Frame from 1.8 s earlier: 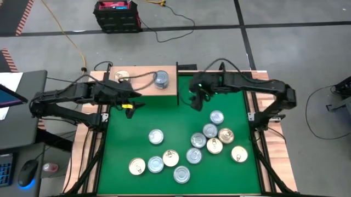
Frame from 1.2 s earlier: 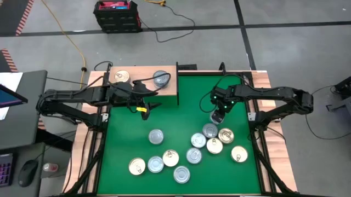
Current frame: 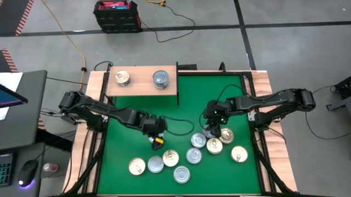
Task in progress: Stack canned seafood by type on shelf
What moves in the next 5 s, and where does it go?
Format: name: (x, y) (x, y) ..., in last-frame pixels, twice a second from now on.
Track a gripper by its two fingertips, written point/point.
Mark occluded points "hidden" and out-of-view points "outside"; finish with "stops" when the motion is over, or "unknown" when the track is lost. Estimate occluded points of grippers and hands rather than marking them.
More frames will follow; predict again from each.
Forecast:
silver can with pink label: (156, 137) (156, 137) (156, 137) (156, 137) (156, 137) (155, 138) (155, 138) (156, 137) (157, 136) (161, 138) (165, 140)
robot's left gripper: (162, 132)/(164, 140) (149, 131)/(152, 140) (143, 132)/(147, 139) (145, 130)/(150, 134) (149, 135)/(151, 136) (148, 135)/(148, 135) (143, 129)/(143, 129) (140, 126)/(140, 126) (152, 130)/(152, 130) (161, 133)/(161, 133) (162, 132)/(163, 133)
robot's right gripper: (205, 130)/(205, 125) (190, 137)/(191, 132) (177, 147)/(179, 142) (172, 143)/(174, 138) (172, 143)/(174, 138) (174, 145)/(176, 140) (175, 146)/(176, 141) (175, 146)/(177, 141) (172, 141)/(175, 136) (171, 134)/(175, 126) (172, 137)/(175, 130)

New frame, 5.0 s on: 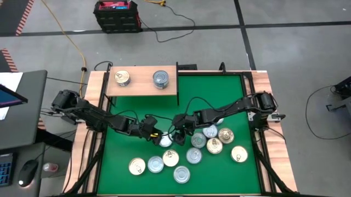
silver can with pink label: (165, 140) (165, 140) (165, 140) (167, 139) (175, 135) (178, 133) (179, 135) (177, 137) (175, 138) (165, 132) (165, 131)
robot's left gripper: (162, 132)/(163, 133) (154, 131)/(157, 134) (147, 130)/(149, 133) (144, 129)/(146, 132) (147, 131)/(149, 134) (149, 125)/(151, 128) (151, 119)/(153, 122) (153, 117)/(155, 120) (155, 127)/(156, 132) (162, 126)/(164, 137) (163, 128)/(163, 136)
robot's right gripper: (172, 137)/(175, 130) (168, 136)/(172, 129) (168, 135)/(171, 129) (170, 136)/(171, 134) (179, 132)/(179, 132) (183, 121)/(184, 119) (181, 139)/(184, 131) (179, 141)/(183, 133) (178, 141)/(179, 136) (168, 136)/(169, 130) (169, 136)/(170, 129)

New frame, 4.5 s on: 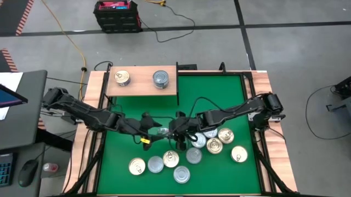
silver can with pink label: (165, 132) (165, 131) (161, 126) (151, 105) (144, 86) (144, 83) stops
robot's left gripper: (162, 126)/(164, 137) (163, 128)/(163, 136) (162, 130)/(163, 135) (143, 98)/(146, 103) (139, 80)/(140, 85) (139, 79)/(141, 86) (135, 78)/(141, 89) (148, 110)/(151, 120) (167, 131)/(169, 143) (164, 135)/(166, 141) (163, 135)/(164, 141)
robot's right gripper: (168, 136)/(169, 130) (169, 136)/(170, 129) (168, 137)/(170, 127) (180, 117)/(184, 106) (180, 118)/(184, 107) (180, 118)/(184, 107) (181, 119)/(185, 108) (203, 131)/(204, 121) (197, 136)/(197, 128) (198, 137)/(198, 132) (197, 132)/(198, 131)

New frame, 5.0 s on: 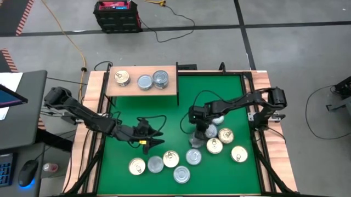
silver can with blue label: (196, 140) (196, 124) (195, 122) (197, 125) (196, 127) (196, 129) (195, 131) (195, 131) (195, 127) stops
robot's right gripper: (197, 132)/(198, 131) (200, 121)/(200, 120) (199, 118)/(200, 114) (195, 127)/(201, 122) (190, 135)/(197, 129) (197, 131)/(199, 128) (196, 123)/(197, 120) (196, 127)/(197, 122) (199, 120)/(199, 120) (203, 118)/(204, 117) (198, 124)/(199, 120)

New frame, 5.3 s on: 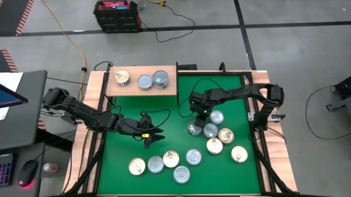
silver can with blue label: (195, 127) (193, 121) (191, 114) (193, 116) (195, 119) (195, 123) (185, 126) (177, 129) (174, 124) (165, 101) (162, 89)
robot's left gripper: (163, 132)/(165, 137) (163, 132)/(165, 137) (163, 129)/(165, 134) (163, 131)/(165, 136) (163, 133)/(164, 139) (165, 132)/(166, 138) (169, 121)/(170, 132) (173, 124)/(174, 136) (173, 125)/(174, 130) (160, 92)/(163, 98) (153, 68)/(155, 73)
robot's right gripper: (198, 123)/(199, 122) (204, 116)/(204, 115) (195, 115)/(197, 112) (192, 121)/(197, 112) (198, 126)/(204, 117) (194, 132)/(196, 128) (183, 135)/(183, 129) (179, 135)/(179, 129) (176, 133)/(177, 125) (192, 109)/(196, 100) (194, 111)/(198, 102)

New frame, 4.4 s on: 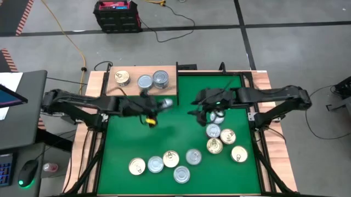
silver can with blue label: (165, 104) (163, 91) (161, 79) stops
robot's left gripper: (163, 103)/(165, 108) (153, 69)/(155, 75) (156, 68)/(157, 73) (157, 70)/(158, 78) (156, 74)/(158, 84) (157, 79)/(160, 89) (173, 123)/(173, 133) (168, 135)/(170, 142) (162, 137)/(165, 144) (163, 140)/(165, 146) (165, 141)/(166, 146)
robot's right gripper: (188, 113)/(191, 105) (194, 109)/(199, 101) (195, 113)/(199, 104) (195, 112)/(199, 104) (194, 112)/(199, 103) (198, 115)/(202, 106) (214, 120)/(217, 115) (220, 114)/(224, 110) (219, 130)/(221, 126) (230, 132)/(232, 128) (233, 130)/(234, 130)

